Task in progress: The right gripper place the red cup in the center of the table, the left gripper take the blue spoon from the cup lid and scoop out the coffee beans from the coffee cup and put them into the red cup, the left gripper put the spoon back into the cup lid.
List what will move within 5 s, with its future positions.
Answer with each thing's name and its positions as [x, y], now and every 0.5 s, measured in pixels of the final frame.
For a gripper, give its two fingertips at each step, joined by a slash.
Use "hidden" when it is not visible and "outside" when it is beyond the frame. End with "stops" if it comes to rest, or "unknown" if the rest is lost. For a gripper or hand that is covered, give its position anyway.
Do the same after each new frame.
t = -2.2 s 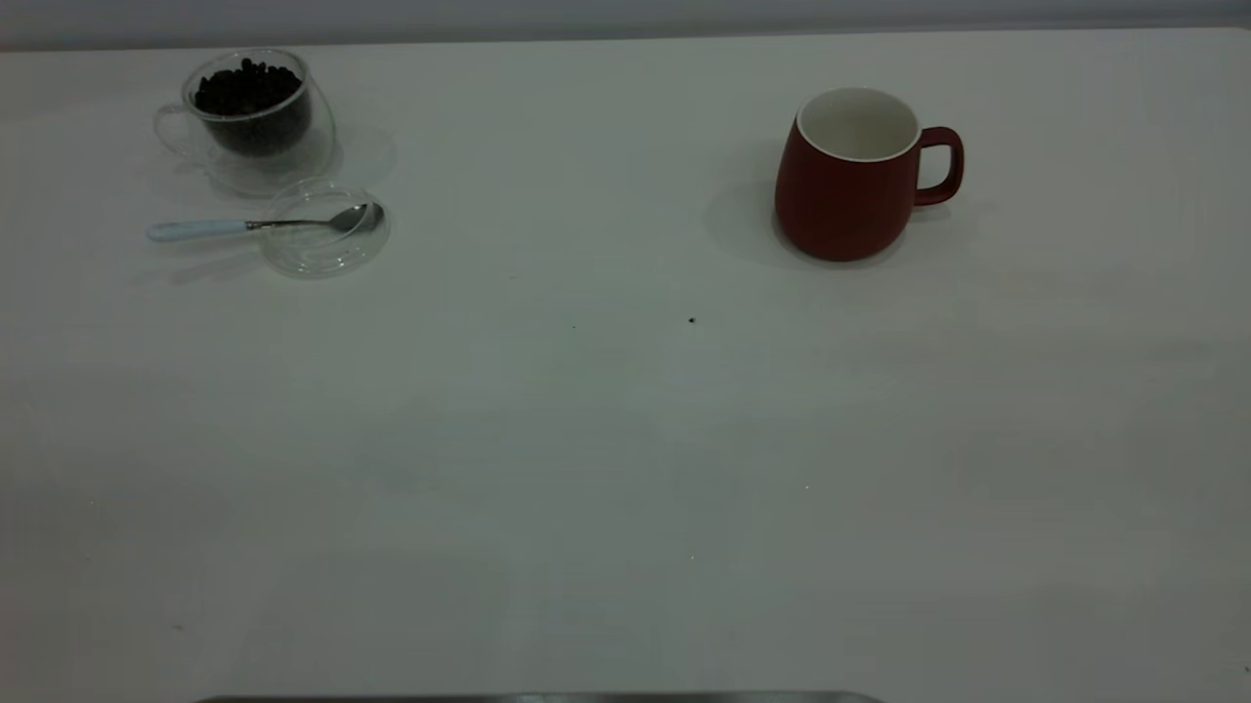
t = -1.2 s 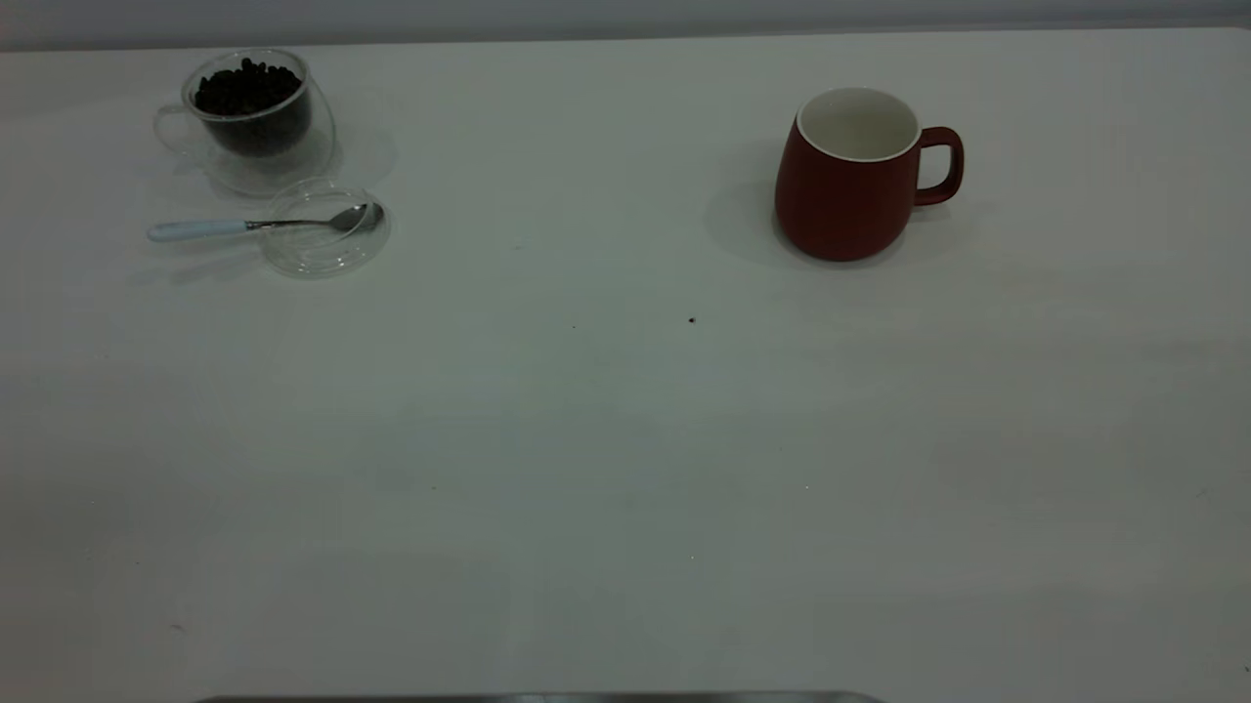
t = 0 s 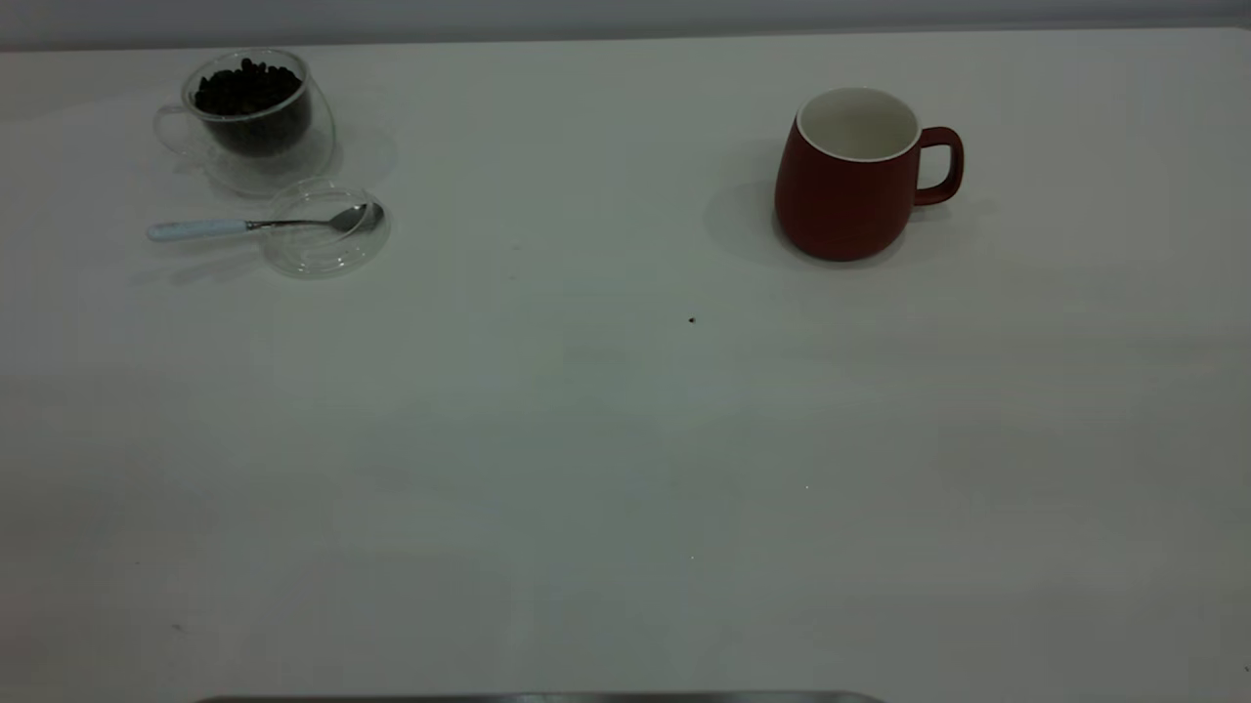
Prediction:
red cup: [860, 174] [860, 174] [860, 174] [860, 174] [854, 174] [772, 179] [664, 187] [604, 178] stops
robot's right gripper: outside outside outside [1086, 20]/[1146, 45] [968, 120]/[1015, 144] [837, 156]/[884, 176] [719, 193]/[770, 207] [630, 165]/[682, 176] [631, 171]/[682, 176] outside outside

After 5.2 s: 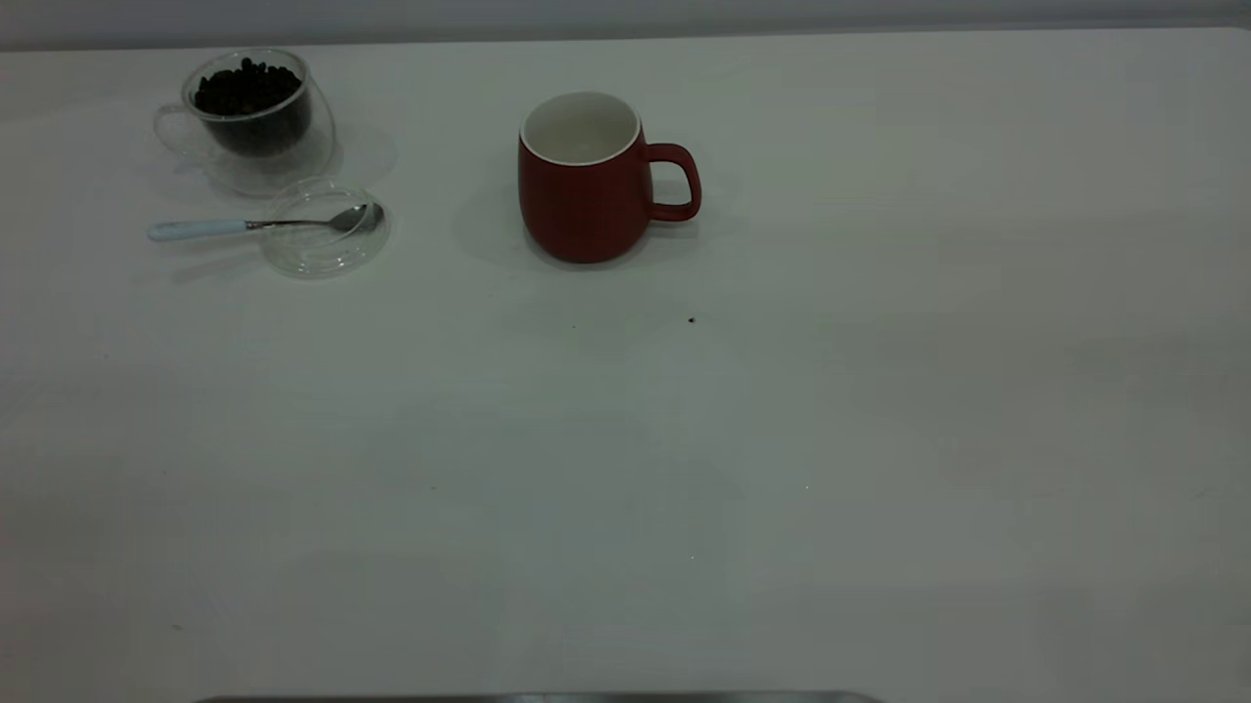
robot's left gripper: outside outside outside outside outside outside outside outside outside [6, 202]/[60, 166] [94, 240]/[144, 200]

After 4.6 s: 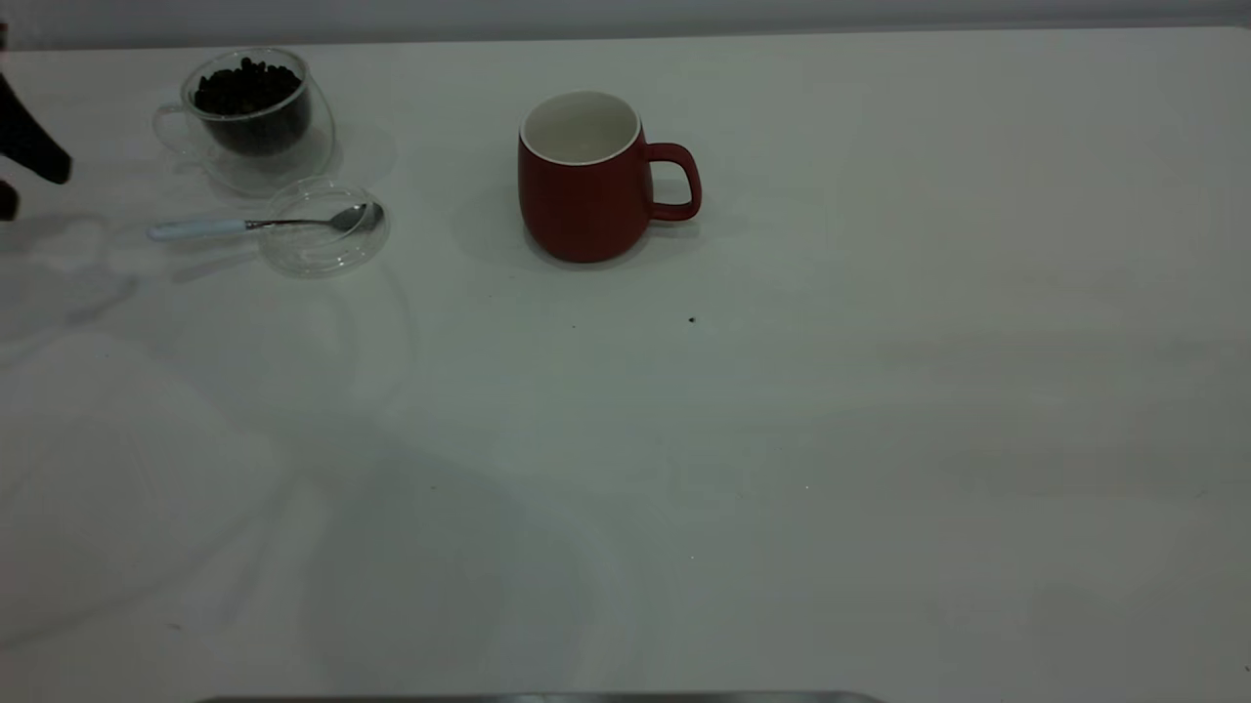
blue-handled spoon: [266, 225] [266, 225] [266, 225] [266, 225] [266, 225] [266, 225] [268, 221] [273, 213] [257, 191] [252, 144] [197, 94]
robot's left gripper: [21, 205]/[73, 168] [96, 242]/[146, 202] [126, 225]/[167, 186] [131, 213]/[170, 171] [149, 243]/[186, 201] [167, 256]/[201, 216] [183, 249]/[205, 222] [194, 238]/[205, 223] [186, 201]/[193, 190] [172, 142]/[178, 131] [85, 80]/[89, 67]

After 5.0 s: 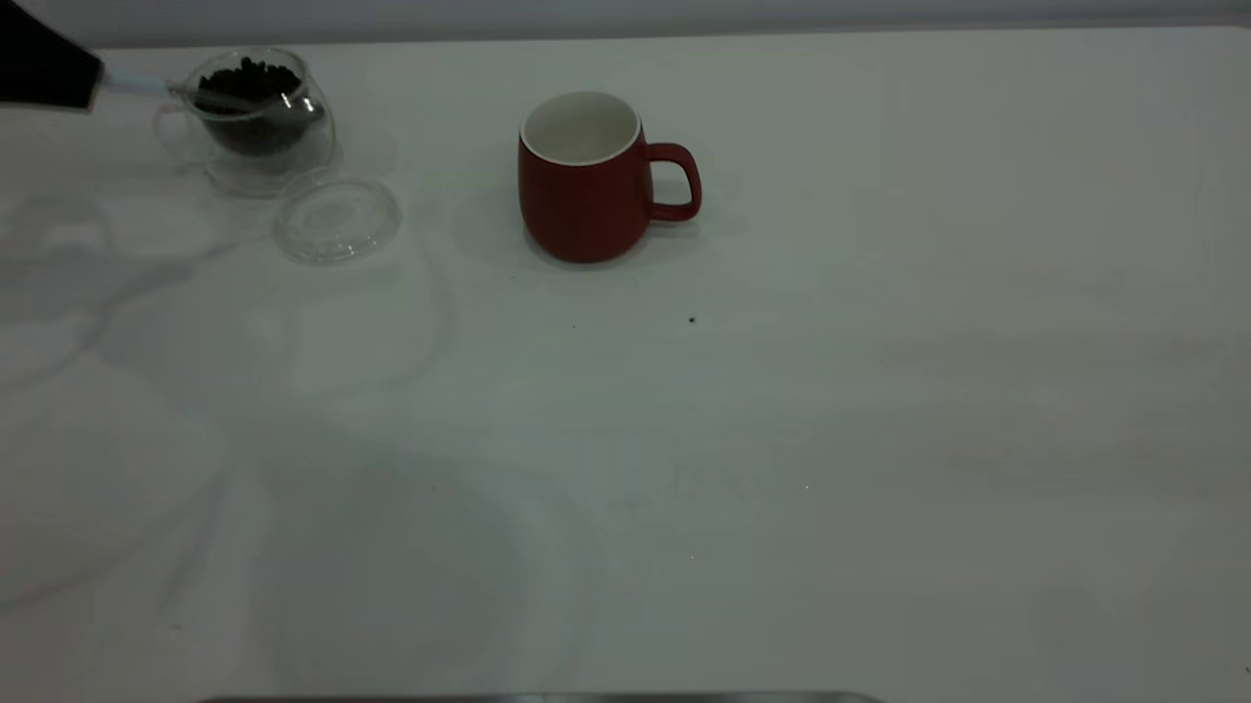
blue-handled spoon: [197, 94] [128, 16] [154, 71] [167, 86] [177, 90] [150, 88] [132, 70] [136, 55] [158, 45] [234, 46] [331, 53]
robot's left gripper: [85, 80]/[89, 67] [29, 5]/outside [70, 76]/[76, 64] [99, 107]/[104, 95] [102, 97]/[107, 85] [73, 97]/[76, 83] [46, 82]/[48, 67] [48, 62]/[48, 46] [51, 63]/[51, 47] [156, 59]/[157, 44] [253, 61]/[255, 46]

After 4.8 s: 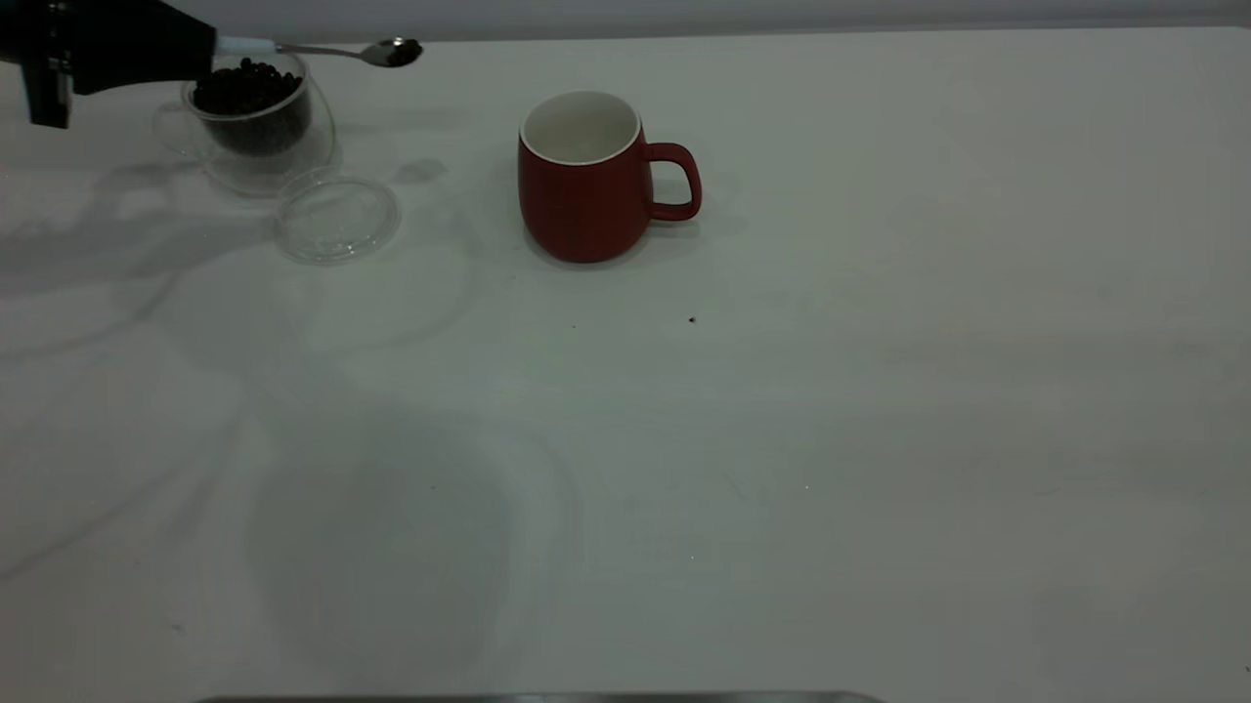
blue-handled spoon: [297, 49] [383, 60] [454, 71] [475, 82] [471, 81] [468, 80] [471, 79] [468, 74] [422, 73] [300, 99] [178, 126]
robot's left gripper: [216, 60]/[218, 44] [304, 65]/[307, 50] [370, 72]/[374, 58] [383, 84]/[387, 70] [383, 85]/[387, 74] [382, 83]/[385, 77] [384, 82]/[387, 77] [384, 81]/[386, 78] [317, 15]/[319, 6] outside outside

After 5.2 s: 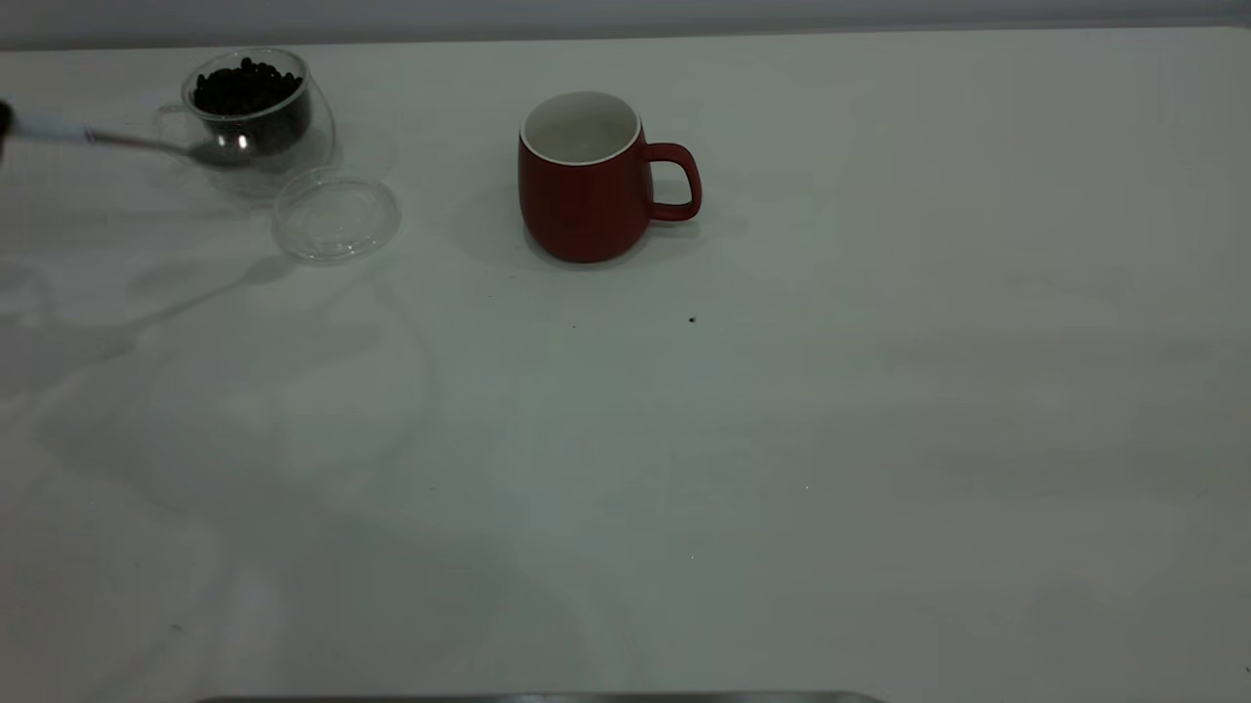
blue-handled spoon: [119, 139] [194, 167] [249, 189] [290, 206] [292, 212] [296, 216] [302, 219] stops
robot's left gripper: [0, 145]/[5, 129] [130, 199]/[133, 184] [178, 241]/[181, 226] [235, 237]/[238, 223] [240, 241]/[243, 226] [239, 271]/[250, 230] [227, 276]/[238, 217] [92, 224]/[75, 153] outside outside outside

